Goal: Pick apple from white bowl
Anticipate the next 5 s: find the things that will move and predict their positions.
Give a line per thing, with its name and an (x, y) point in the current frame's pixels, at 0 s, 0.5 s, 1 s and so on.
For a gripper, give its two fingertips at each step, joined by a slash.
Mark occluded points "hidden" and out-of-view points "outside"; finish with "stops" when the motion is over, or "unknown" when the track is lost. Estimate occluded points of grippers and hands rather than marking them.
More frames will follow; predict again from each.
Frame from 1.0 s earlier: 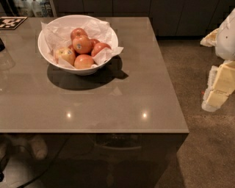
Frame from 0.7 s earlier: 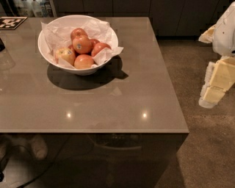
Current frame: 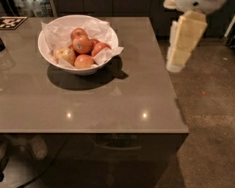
robot gripper: (174, 69)/(165, 5) (147, 46)/(142, 0) (140, 39)/(136, 0) (121, 34)/(120, 0) (102, 29)/(104, 0) (97, 33)/(100, 4) (91, 38)/(97, 7) (87, 42)/(95, 12) (86, 46)/(93, 18) (81, 49)/(91, 22) (79, 51)/(89, 24)

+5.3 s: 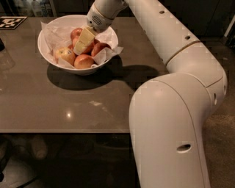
red apple with sticker: (82, 44) (82, 44) (82, 44) (82, 44) (82, 44) (81, 45) (81, 45) (80, 41) (78, 38) (76, 32) (74, 20)
robot gripper: (77, 53)/(88, 26) (75, 53)/(87, 27) (74, 54)/(86, 28) (74, 55)/(85, 32) (77, 54)/(84, 37) (78, 53)/(84, 39) (78, 53)/(83, 39) (76, 50)/(82, 36) (74, 46)/(80, 32) (72, 40)/(78, 26) (70, 30)/(76, 16)

